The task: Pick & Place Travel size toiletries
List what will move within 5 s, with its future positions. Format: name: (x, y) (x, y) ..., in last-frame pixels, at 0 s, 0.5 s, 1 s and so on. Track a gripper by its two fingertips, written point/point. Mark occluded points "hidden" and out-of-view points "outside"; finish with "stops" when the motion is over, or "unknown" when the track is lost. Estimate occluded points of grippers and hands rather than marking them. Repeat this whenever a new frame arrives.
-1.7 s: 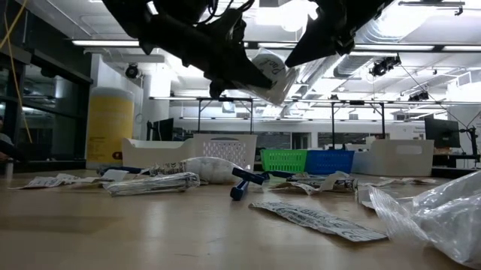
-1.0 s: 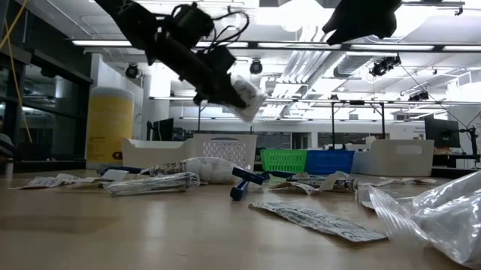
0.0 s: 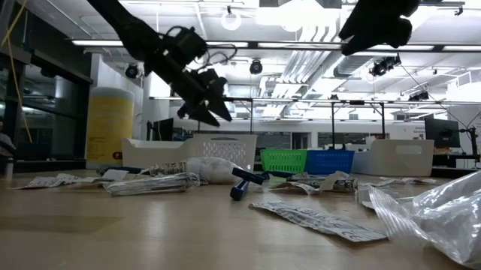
clear bag of white cotton: (440, 218) (440, 218) (440, 218) (438, 213) (430, 188) (396, 136) (351, 93) (275, 102) (235, 85) (232, 83) (230, 93)
robot's left gripper: (218, 125)/(229, 120) (207, 97)/(211, 93) (193, 92)/(193, 86) (188, 95)/(189, 88) (186, 97)/(187, 91) (187, 97)/(187, 92) (216, 90)/(203, 92) (242, 66)/(219, 90) (245, 75)/(224, 105) (237, 87)/(234, 92) (234, 95)/(232, 99)
robot's right gripper: (342, 39)/(345, 53) (434, 33)/(405, 62) outside/(478, 139) outside outside outside (357, 115)/(356, 115) (291, 118)/(292, 118) (250, 94)/(250, 95) (252, 97)/(253, 98) (295, 71)/(300, 88)

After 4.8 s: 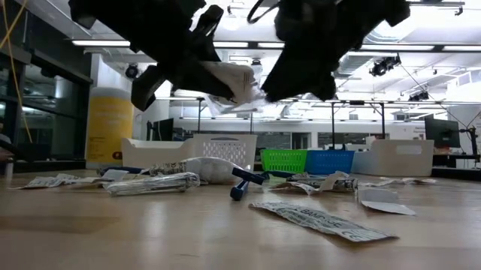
clear bag of white cotton: (232, 87) (227, 101) (223, 115) (224, 126) hidden hidden hidden hidden hidden hidden hidden
rounded bag of white cotton: (213, 170) (213, 170) (213, 170) (213, 170) (213, 170) (213, 170) (213, 170) (215, 171) (216, 170) (221, 135) (228, 112)
robot's left gripper: (235, 90)/(233, 94) (231, 96)/(231, 99) (225, 115)/(226, 116) (225, 111)/(227, 118) (215, 112)/(215, 114) (208, 116)/(201, 115) (210, 145)/(201, 148) (211, 169)/(203, 176) (209, 174)/(206, 176) (213, 136)/(213, 136) (224, 99)/(224, 100)
robot's right gripper: (265, 92)/(268, 100) (325, 50)/(329, 66) (341, 52)/(344, 66) (342, 50)/(346, 66) (350, 44)/(353, 62) (362, 37)/(361, 55) (359, 33)/(359, 53) stops

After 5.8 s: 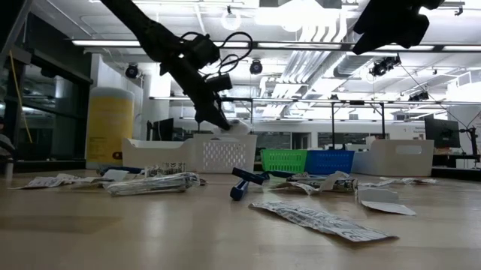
blue disposable razor: (280, 175) (280, 175) (280, 175) (280, 175) (280, 175) (280, 175) (280, 175) (279, 175) (296, 154) (315, 141) (328, 143)
robot's left gripper: (226, 126)/(226, 129) (223, 126)/(223, 131) (221, 123)/(222, 129) (217, 113)/(219, 117) (201, 106)/(202, 105) (182, 114)/(179, 114) (144, 112)/(143, 111) (140, 116)/(138, 115) stops
robot's right gripper: (356, 34)/(355, 52) (355, 33)/(357, 52) (355, 33)/(357, 53) (355, 33)/(357, 53) (355, 40)/(353, 55) (332, 97)/(335, 102) (292, 166)/(299, 163) (289, 185)/(294, 182) (292, 172)/(293, 172) (315, 118)/(317, 118) (327, 144)/(330, 144)

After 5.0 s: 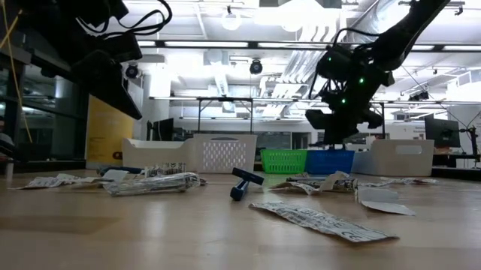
blue disposable razor: (124, 172) (124, 172) (124, 172) (124, 172) (122, 172) (118, 172) (113, 172) (141, 152) (170, 132) (189, 121) (204, 115)
robot's left gripper: (140, 117)/(138, 116) (145, 112)/(144, 111) (165, 109)/(164, 105) (146, 145)/(147, 144) (134, 169)/(134, 170) (133, 167)/(131, 167) (111, 175)/(104, 176) (99, 177)/(97, 178) (147, 145)/(146, 145) (187, 118)/(186, 118) (191, 128)/(190, 128)
robot's right gripper: (327, 144)/(330, 144) (321, 143)/(330, 144) (311, 129)/(318, 132) (329, 119)/(334, 122) (330, 117)/(335, 120) (331, 117)/(336, 121) (332, 119)/(338, 122) (333, 119)/(338, 122) (317, 106)/(320, 110) (264, 98)/(268, 98) (230, 102)/(236, 103)

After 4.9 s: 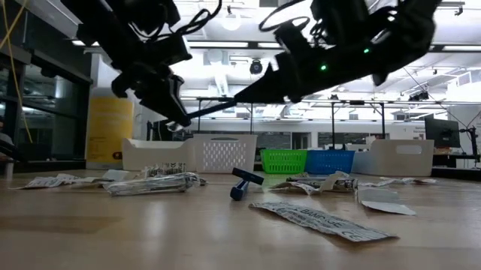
blue disposable razor: (203, 113) (207, 118) (210, 114) (209, 115) (208, 117) (254, 113) (310, 108) (323, 134) hidden hidden hidden
robot's left gripper: (189, 125)/(188, 126) (195, 128)/(194, 129) (198, 126)/(197, 127) (197, 126)/(196, 127) (198, 127)/(195, 128) (188, 113)/(184, 114) (185, 106)/(181, 107) (185, 106)/(182, 106) (185, 106)/(182, 106) (197, 115)/(196, 110) (214, 114)/(212, 109)
robot's right gripper: (235, 99)/(242, 100) (228, 107)/(232, 107) (229, 109)/(230, 109) (227, 105)/(228, 106) (227, 106)/(228, 107) (254, 102)/(255, 102) (321, 94)/(322, 94) (326, 128)/(328, 128) (316, 129)/(330, 129) (322, 114)/(333, 116) (336, 97)/(343, 101)

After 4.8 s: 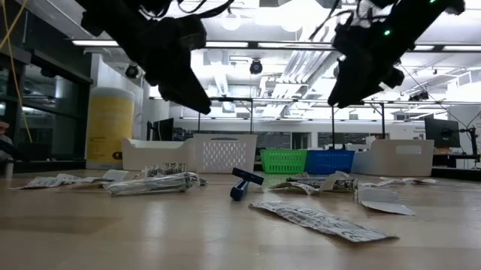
blue disposable razor: (243, 184) (243, 184) (243, 184) (243, 184) (243, 184) (243, 184) (240, 184) (240, 184) (230, 178) (241, 151) (252, 125)
robot's left gripper: (208, 113)/(208, 107) (214, 125)/(218, 117) (222, 145)/(220, 139) (238, 161)/(228, 168) (237, 174)/(225, 184) (244, 169)/(231, 180) (242, 181)/(234, 187) (242, 181)/(235, 187) (237, 185)/(235, 187) (251, 161)/(250, 162) (270, 136)/(270, 137)
robot's right gripper: (330, 104)/(339, 106) (346, 85)/(351, 92) (357, 78)/(360, 86) (360, 73)/(362, 82) (360, 74)/(362, 82) (360, 74)/(362, 82) (360, 74)/(362, 82) (360, 74)/(362, 83) (361, 74)/(363, 83) (353, 71)/(354, 80) (304, 96)/(299, 91)

